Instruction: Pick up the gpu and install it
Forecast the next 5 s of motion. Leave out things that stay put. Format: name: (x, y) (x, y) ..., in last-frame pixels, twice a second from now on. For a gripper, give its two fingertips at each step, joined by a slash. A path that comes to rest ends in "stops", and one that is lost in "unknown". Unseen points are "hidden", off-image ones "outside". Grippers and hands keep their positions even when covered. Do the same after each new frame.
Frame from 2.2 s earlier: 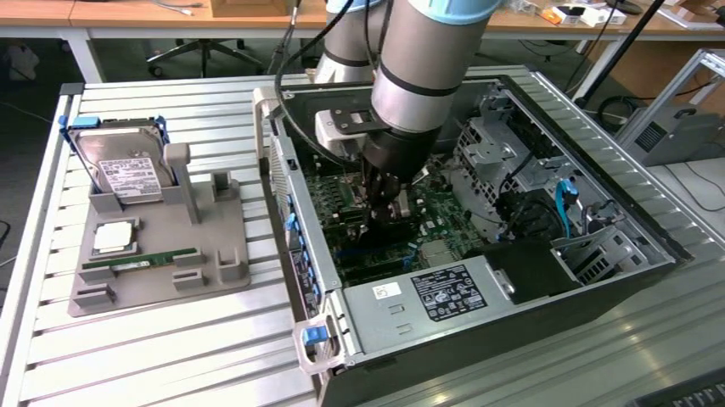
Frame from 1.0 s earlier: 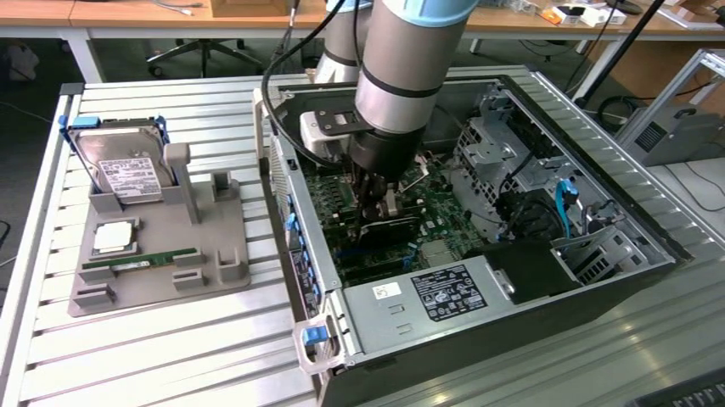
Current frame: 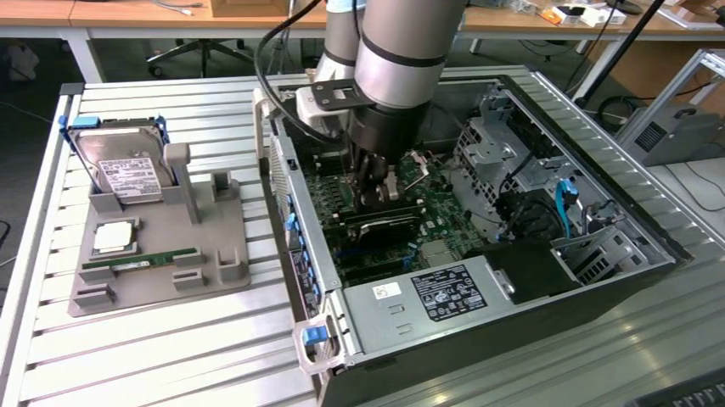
gripper: (362, 207)/(362, 207) (351, 207)/(351, 208) (335, 210)/(335, 210) (323, 212)/(323, 213) (320, 214)/(321, 214) (318, 214)/(318, 214) (316, 215)/(316, 216) (315, 216)/(315, 216) (324, 215)/(324, 215) (339, 214)/(339, 214) (354, 212)/(355, 213)

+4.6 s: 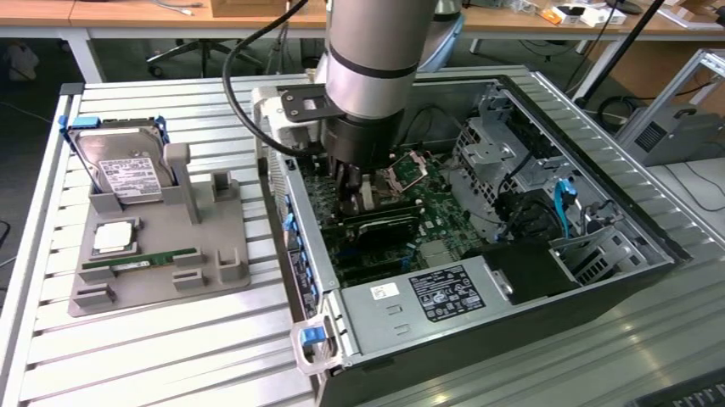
gripper: (342, 213)/(342, 214) (357, 212)/(357, 213) (363, 214)/(363, 214) (362, 217)/(363, 217) (362, 221)/(362, 221) (362, 223)/(362, 224) (362, 227)/(362, 227) (363, 229)/(363, 229) (364, 226)/(364, 227) (368, 220)/(368, 220) (383, 215)/(383, 215)

